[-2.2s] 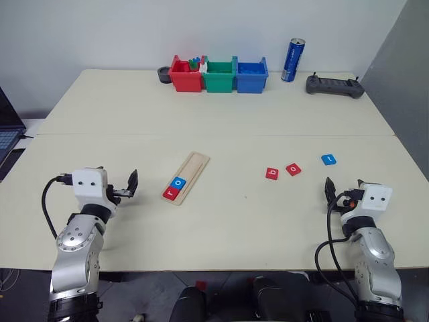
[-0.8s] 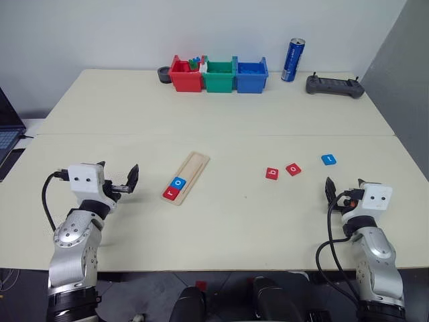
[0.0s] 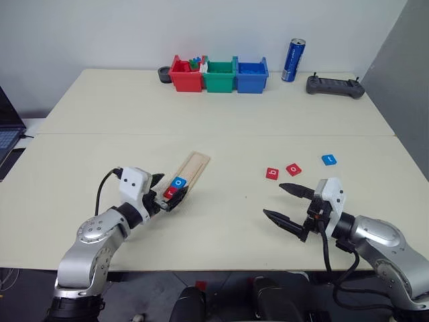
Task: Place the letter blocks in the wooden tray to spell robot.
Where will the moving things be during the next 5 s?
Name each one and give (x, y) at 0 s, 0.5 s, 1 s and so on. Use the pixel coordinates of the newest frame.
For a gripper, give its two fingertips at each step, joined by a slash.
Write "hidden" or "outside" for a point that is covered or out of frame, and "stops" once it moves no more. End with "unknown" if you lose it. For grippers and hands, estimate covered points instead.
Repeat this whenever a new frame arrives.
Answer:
wooden tray: (186, 178) (186, 178) (186, 178) (186, 178) (204, 191) (226, 210) (237, 222) stops
red letter r block: (171, 193) (171, 193) (171, 193) (172, 193) (184, 201) (200, 212) (209, 217) stops
blue letter o block: (178, 183) (178, 183) (178, 183) (179, 182) (195, 194) (214, 210) (224, 218) stops
left gripper: (164, 174)/(188, 186) (164, 180)/(189, 190) (162, 183)/(189, 192) (163, 185)/(188, 195) (181, 192)/(197, 209) (203, 202)/(208, 226) (215, 206)/(213, 235) (215, 201)/(214, 232) (210, 179)/(214, 211) stops
right gripper: (263, 210)/(279, 184) (263, 214)/(277, 187) (262, 217)/(276, 189) (261, 218)/(274, 190) (276, 232)/(287, 201) (288, 240)/(298, 209) (290, 241)/(301, 210) (292, 233)/(306, 205) (300, 188)/(323, 172) (312, 176)/(339, 165) (316, 177)/(343, 166)

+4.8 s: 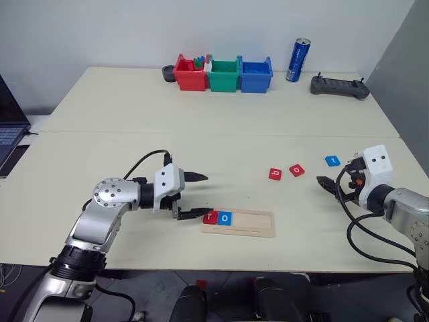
red letter b block: (276, 174) (276, 174) (275, 174) (273, 174) (273, 174) (271, 173) (286, 207) (292, 212) (297, 216) (296, 215) (286, 215)
left gripper: (208, 178)/(214, 209) (208, 178)/(214, 209) (206, 176)/(211, 206) (198, 180)/(203, 210) (196, 184)/(200, 215) (202, 186)/(206, 218) (201, 190)/(204, 221) (201, 190)/(204, 222) (201, 190)/(204, 222) (202, 193)/(206, 225) (200, 195)/(204, 227)
right gripper: (316, 177)/(345, 166) (314, 176)/(342, 166) (296, 177)/(319, 163) (275, 186)/(291, 166) (264, 182)/(276, 163) (266, 178)/(273, 167) (281, 212)/(292, 203) (284, 199)/(307, 193) (281, 202)/(301, 182) (290, 228)/(294, 199) (282, 228)/(283, 204)

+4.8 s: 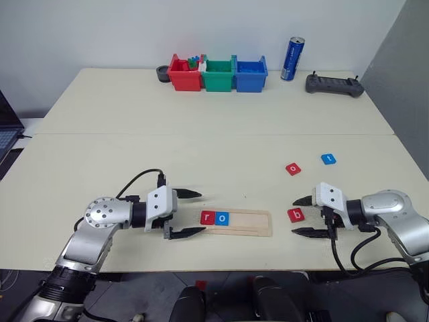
red letter b block: (296, 215) (272, 214) (250, 215) (239, 217) (239, 219) stops
red letter o block: (293, 169) (293, 169) (293, 169) (294, 169) (294, 169) (293, 169) (293, 169) (293, 169) (293, 169) (293, 169) (295, 179)
left gripper: (202, 195)/(206, 228) (197, 194)/(202, 226) (195, 193)/(199, 226) (196, 196)/(199, 230) (194, 197)/(198, 231) (192, 199)/(195, 233) (191, 197)/(195, 232) (190, 197)/(194, 231) (191, 193)/(196, 226) (194, 189)/(200, 222) (195, 193)/(200, 227)
right gripper: (292, 231)/(292, 204) (268, 225)/(269, 205) (246, 222)/(248, 207) (234, 224)/(237, 209) (235, 225)/(238, 206) (245, 223)/(245, 212) (242, 221)/(242, 215) (244, 214)/(245, 206) (268, 189)/(277, 179) (281, 173)/(295, 165) (287, 184)/(300, 176)

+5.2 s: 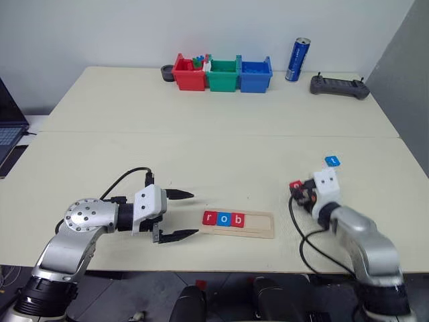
red letter o block: (297, 187) (294, 215) (298, 217) (296, 216) (279, 218) (261, 219) (254, 219) (251, 219) stops
left gripper: (194, 196)/(199, 230) (188, 200)/(190, 233) (185, 205)/(187, 237) (188, 203)/(190, 235) (193, 198)/(196, 231) (198, 193)/(202, 227) (197, 193)/(201, 226) (196, 194)/(200, 227) (195, 195)/(199, 229) stops
right gripper: (291, 191)/(304, 183) (285, 216)/(300, 214) (282, 215)/(302, 195) (290, 230)/(294, 201) (276, 229)/(278, 206) (261, 227)/(261, 211) (254, 227)/(255, 211) (250, 227)/(251, 211) (254, 223)/(255, 213) (257, 219)/(258, 215) (257, 219)/(258, 216)

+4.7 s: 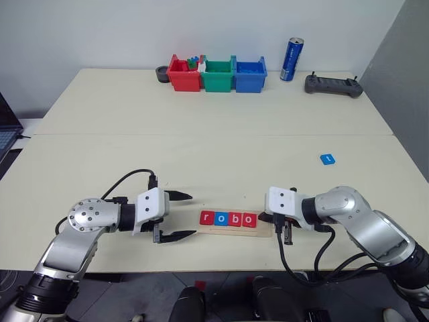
blue letter t block: (327, 159) (327, 159) (327, 159) (327, 159) hidden (328, 160) (328, 160) (322, 173) (310, 195) (306, 200) (302, 205)
right gripper: (258, 218)/(259, 215) (256, 219)/(257, 217) (255, 221)/(255, 218) (253, 222)/(254, 219) (276, 194)/(285, 183) (302, 163)/(321, 150) (313, 158)/(333, 150) (311, 173)/(328, 167) (301, 195)/(316, 188) (298, 205)/(311, 189) (295, 215)/(306, 189)

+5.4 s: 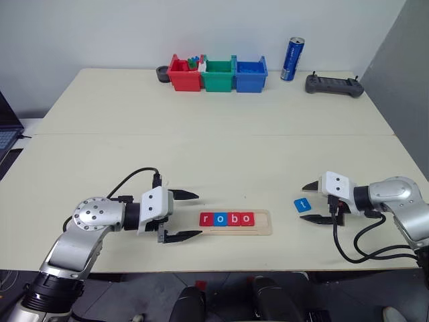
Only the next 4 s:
blue letter t block: (302, 205) (306, 205) (286, 211) (267, 218) (262, 219) stops
left gripper: (199, 197)/(202, 231) (200, 194)/(204, 228) (194, 199)/(198, 233) (197, 198)/(201, 232) (197, 198)/(201, 231) (196, 199)/(200, 233) (191, 204)/(195, 237) (191, 201)/(196, 235) (186, 198)/(192, 231)
right gripper: (300, 217)/(302, 189) (298, 212)/(298, 199) (278, 218)/(277, 204) (258, 225)/(259, 211) (254, 221)/(255, 201) (255, 216)/(256, 193) (257, 217)/(257, 214) (257, 219)/(258, 214) (275, 229)/(276, 212)

